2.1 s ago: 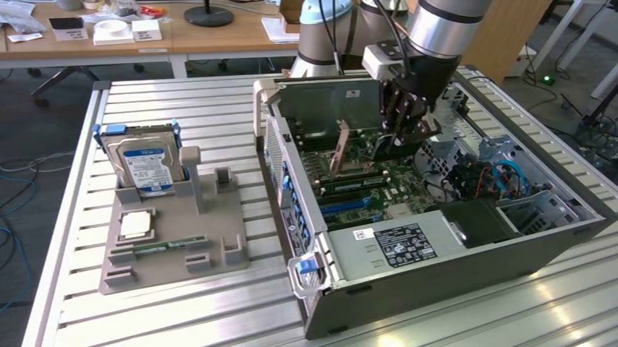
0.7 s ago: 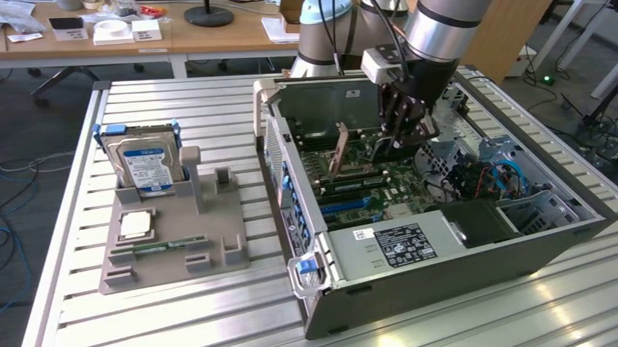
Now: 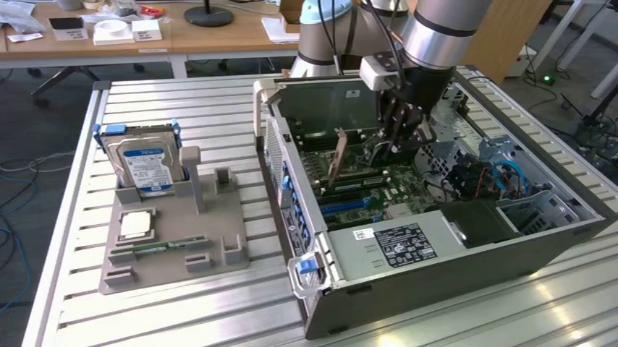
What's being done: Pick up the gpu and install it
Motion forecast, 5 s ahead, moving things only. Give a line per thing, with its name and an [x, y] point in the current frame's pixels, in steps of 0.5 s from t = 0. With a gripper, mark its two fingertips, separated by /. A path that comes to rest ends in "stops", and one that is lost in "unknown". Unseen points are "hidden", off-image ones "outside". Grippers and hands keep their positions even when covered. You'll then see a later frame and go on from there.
graphics card with metal bracket: [374, 156] [373, 160] [372, 163] [371, 166] [370, 168] [369, 171] [367, 173] [365, 176] [363, 177] stops
gripper: [384, 151]/[388, 157] [382, 154]/[386, 161] [380, 157]/[385, 164] [380, 159]/[384, 166] [379, 163]/[384, 170] [378, 165]/[382, 172] [375, 167]/[380, 175] [373, 170]/[377, 177] [372, 171]/[377, 178] stops

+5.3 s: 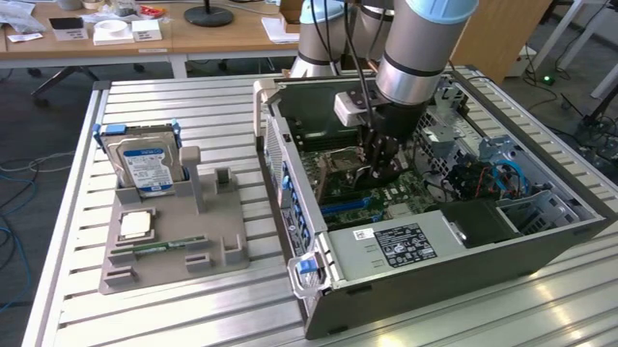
graphics card with metal bracket: [359, 179] [356, 181] [354, 182] [353, 183] [352, 184] stops
gripper: [367, 174]/[371, 181] [364, 176]/[368, 183] [362, 177]/[366, 185] [361, 178]/[365, 186] [359, 179]/[364, 186] stops

